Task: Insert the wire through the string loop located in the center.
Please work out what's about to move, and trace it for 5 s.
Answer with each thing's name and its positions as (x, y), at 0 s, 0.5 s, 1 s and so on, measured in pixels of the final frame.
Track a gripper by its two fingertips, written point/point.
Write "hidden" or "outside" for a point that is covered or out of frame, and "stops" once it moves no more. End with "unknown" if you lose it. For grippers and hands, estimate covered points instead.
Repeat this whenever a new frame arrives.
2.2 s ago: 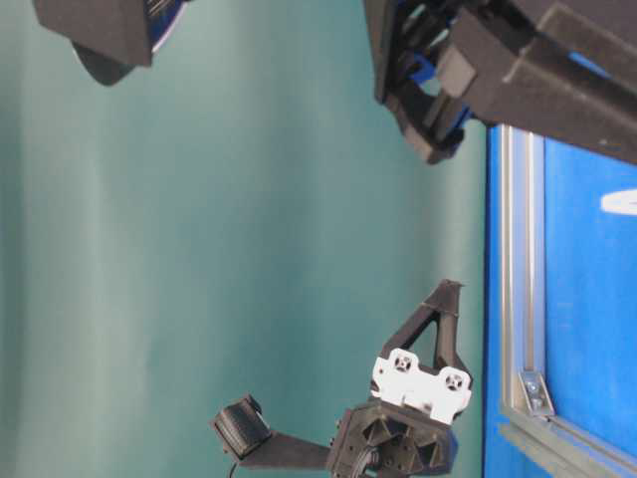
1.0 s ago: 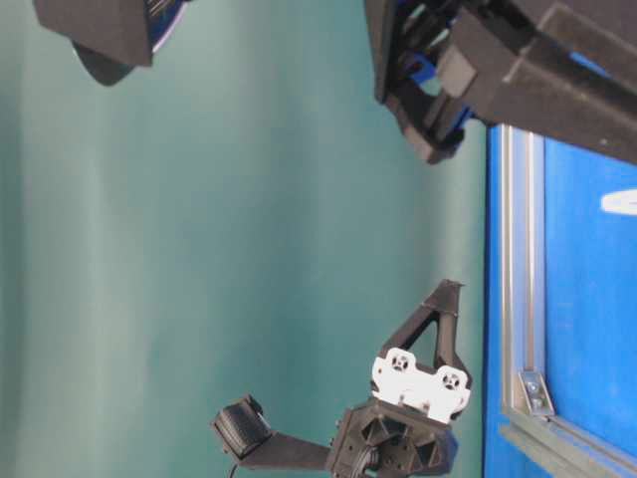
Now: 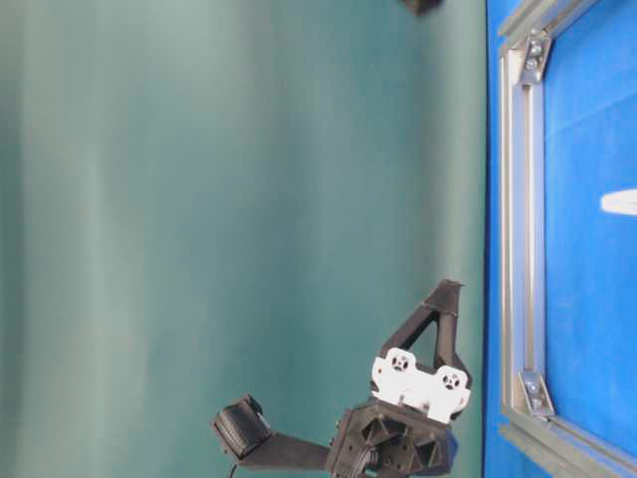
black USB wire: hidden hidden hidden (621, 97) (619, 102) (619, 102) (619, 102) (619, 102) (624, 115) (633, 193) (635, 237)
right gripper: outside outside outside (617, 13)/(607, 19) (617, 16)/(605, 23) (617, 16)/(605, 23) (617, 16)/(605, 23) (617, 16)/(605, 23) (622, 30)/(611, 37) (635, 133)/(628, 138) (635, 181)/(629, 185)

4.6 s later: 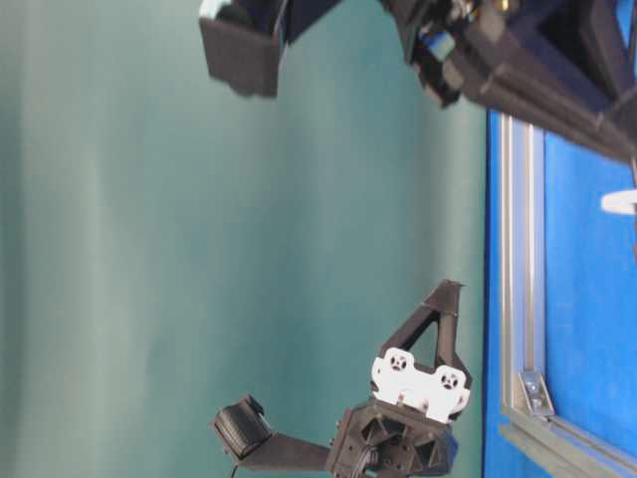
black USB wire: (635, 209) (635, 244) (635, 244) (635, 244) (635, 244) (635, 242) (635, 237) stops
left gripper: (458, 283)/(452, 281) (458, 283)/(452, 281) (501, 282)/(493, 279) (544, 281)/(535, 278) (579, 279)/(554, 272) (598, 277)/(556, 264) (616, 280)/(592, 265) (633, 283)/(628, 267) (635, 278)/(635, 269) (635, 273)/(635, 271) (635, 276)/(635, 274)
right gripper: (635, 155)/(631, 159) (635, 187)/(628, 191) (635, 187)/(628, 191) (635, 187)/(628, 191) (635, 187)/(628, 191) (635, 187)/(628, 191) (635, 187)/(628, 191) (635, 187)/(628, 191) (635, 188)/(628, 192) (635, 188)/(627, 192) (635, 175)/(626, 193)

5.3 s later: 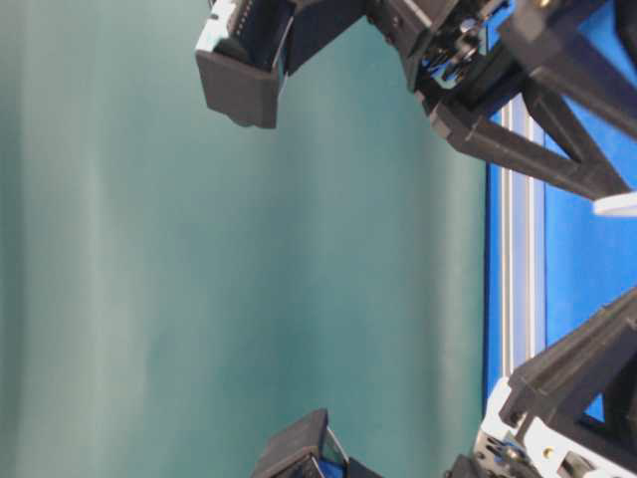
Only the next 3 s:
black USB wire: hidden hidden (615, 291) (619, 391) (630, 436) hidden hidden
left gripper: (635, 283)/(635, 281) (635, 299)/(635, 297) (631, 428)/(621, 426) outside outside outside outside
right gripper: (635, 151)/(623, 195) (635, 155)/(611, 200) (635, 155)/(611, 200) (635, 152)/(616, 198) (635, 149)/(622, 195) (635, 147)/(621, 193) (635, 141)/(614, 188)

